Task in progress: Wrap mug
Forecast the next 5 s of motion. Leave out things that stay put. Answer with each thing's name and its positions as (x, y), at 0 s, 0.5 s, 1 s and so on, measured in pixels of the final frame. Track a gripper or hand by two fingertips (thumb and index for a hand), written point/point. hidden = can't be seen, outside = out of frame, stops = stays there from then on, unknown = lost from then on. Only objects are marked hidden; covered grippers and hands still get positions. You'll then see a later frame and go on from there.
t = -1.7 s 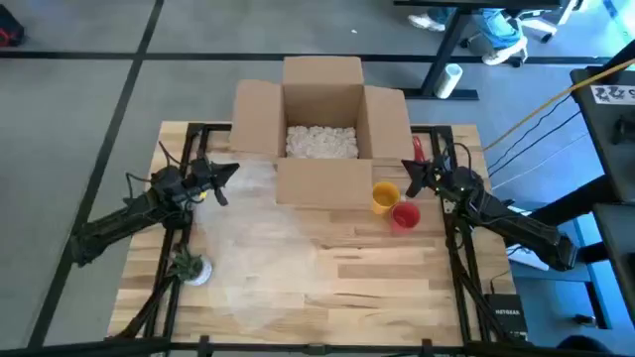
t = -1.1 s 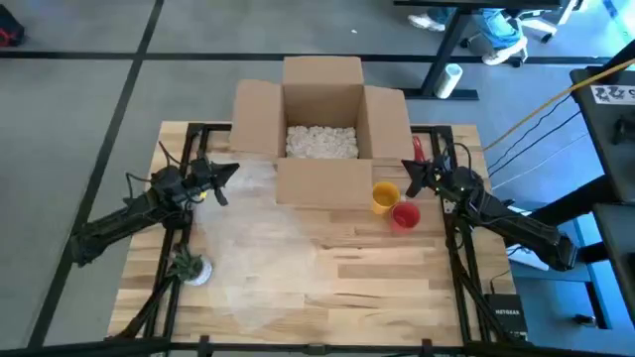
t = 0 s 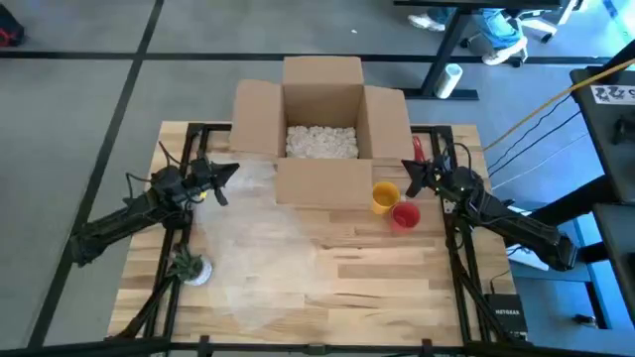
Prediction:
right gripper: (401, 161)/(408, 196) (401, 161)/(408, 196) (401, 161)/(408, 196) (401, 161)/(408, 196) (401, 161)/(408, 196) (401, 161)/(408, 196) (401, 161)/(408, 196) (401, 161)/(408, 196) (399, 162)/(408, 199) (395, 162)/(407, 199) (381, 166)/(396, 197)

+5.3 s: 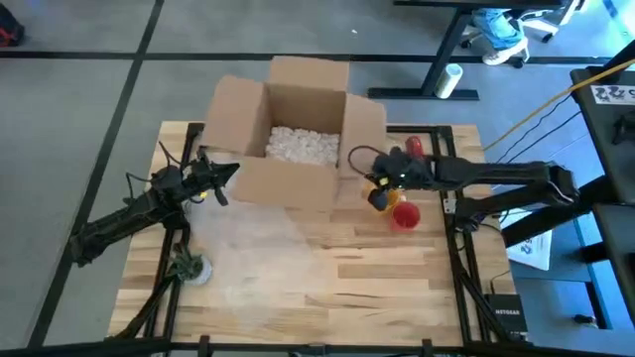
bubble wrap sheet: (248, 238) (248, 238) (248, 238) (248, 238) (248, 238) (248, 238) (248, 238) (248, 238) (248, 238) (253, 239) (260, 242)
left gripper: (239, 165)/(225, 205) (239, 165)/(225, 205) (239, 165)/(225, 205) (239, 164)/(224, 203) (242, 187)/(224, 219) (245, 210)/(223, 234) (246, 231)/(222, 248) (243, 241)/(219, 256) (237, 247)/(213, 261) (231, 249)/(209, 262) (227, 252)/(207, 263)
right gripper: (364, 176)/(378, 201) (402, 178)/(415, 203) (395, 197)/(416, 222) (387, 215)/(412, 242) (379, 222)/(404, 247) (371, 229)/(395, 253) (358, 239)/(382, 261) (325, 261)/(347, 281) (300, 277)/(320, 295) (299, 287)/(315, 300) (312, 293)/(320, 301)

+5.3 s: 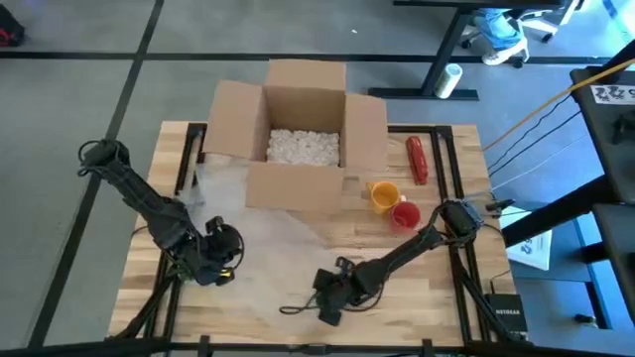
bubble wrap sheet: (265, 243) (269, 244) (274, 246) (277, 247) (279, 247) (285, 248) (289, 248) stops
left gripper: (224, 253)/(205, 263) (223, 255)/(209, 263) (222, 256)/(213, 263) (226, 266)/(218, 272) (231, 271)/(223, 277) (235, 275)/(227, 281) (243, 279)/(232, 289) (251, 276)/(237, 289) (258, 268)/(243, 282) (265, 260)/(249, 276) (268, 257)/(251, 274)
right gripper: (319, 297)/(323, 301) (325, 302)/(329, 306) (330, 307)/(334, 310) (337, 302)/(341, 306) (344, 291)/(350, 298) (354, 286)/(367, 300) (382, 274)/(395, 299) (397, 256)/(409, 282) (398, 239)/(408, 259) (399, 221)/(408, 236) (397, 217)/(405, 228)

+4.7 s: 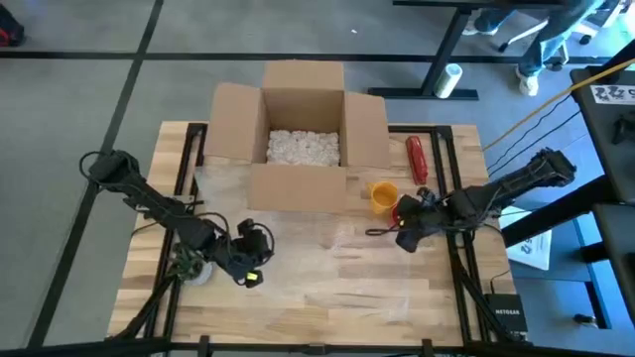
red mug: (404, 216) (399, 223) (396, 226) (393, 228) (392, 229) (392, 228) (392, 227) (389, 227) (367, 246) (332, 255) (311, 250)
left gripper: (268, 257)/(251, 274) (268, 257)/(251, 274) (268, 257)/(251, 274) (268, 257)/(251, 274) (268, 257)/(251, 274) (268, 258)/(251, 275) (267, 258)/(250, 275) (267, 257)/(249, 275) (264, 262)/(247, 281) (257, 275)/(237, 293) (252, 282)/(231, 299)
right gripper: (399, 214)/(408, 227) (395, 218)/(404, 229) (394, 221)/(401, 231) (393, 223)/(400, 232) (393, 225)/(399, 232) (393, 225)/(399, 232) (392, 225)/(398, 231) (388, 226)/(394, 233) (366, 246)/(372, 253) (330, 257)/(336, 264) (309, 253)/(315, 260)
human hand: outside outside outside outside (473, 71)/(476, 81) (382, 64)/(385, 74) (317, 58)/(320, 65) outside outside outside outside

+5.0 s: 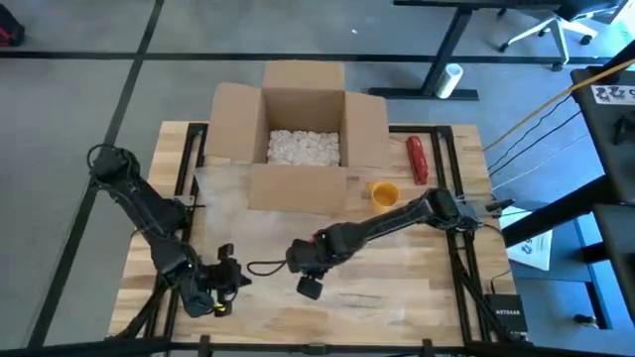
bubble wrap sheet: (290, 248) (290, 248) (290, 248) (290, 248) (290, 248) (290, 248) (290, 248) (290, 248) (286, 248) (280, 249) (274, 250)
red mug: (311, 250) (309, 260) (309, 263) (309, 263) (309, 263) (309, 263) (309, 263) (309, 263) (309, 263) hidden hidden
left gripper: (252, 282)/(231, 299) (251, 282)/(230, 299) (249, 283)/(228, 301) (249, 283)/(227, 302) (253, 271)/(233, 292) (259, 255)/(239, 280) (257, 245)/(238, 276) stops
right gripper: (309, 253)/(315, 260) (306, 260)/(315, 270) (312, 263)/(323, 280) (375, 289)/(389, 316) (397, 276)/(409, 302) (409, 253)/(418, 275) (404, 253)/(414, 274) (389, 258)/(394, 266) (345, 251)/(350, 259) (323, 256)/(327, 267) (300, 262)/(303, 274)

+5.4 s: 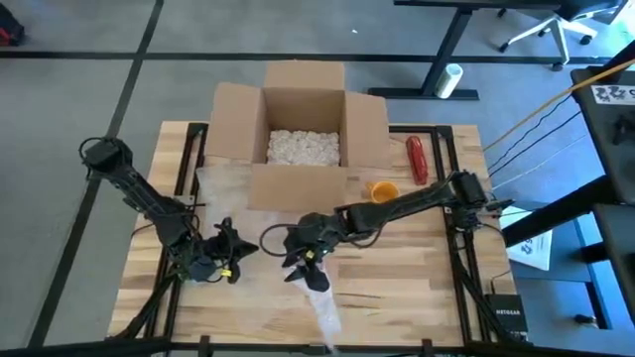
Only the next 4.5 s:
left gripper: (259, 247)/(236, 278) (259, 247)/(236, 278) (259, 247)/(236, 278) (259, 247)/(236, 278) (256, 250)/(233, 280) (252, 258)/(225, 289) (251, 273)/(217, 304) (266, 286)/(232, 319) (284, 280)/(258, 314) (289, 266)/(269, 301)
right gripper: (282, 266)/(285, 281) (287, 260)/(290, 273) (292, 261)/(295, 272) (294, 271)/(297, 281) (296, 268)/(302, 277) (297, 265)/(303, 273) (294, 265)/(300, 272) (291, 264)/(297, 271) (291, 262)/(297, 269) (294, 259)/(305, 270)

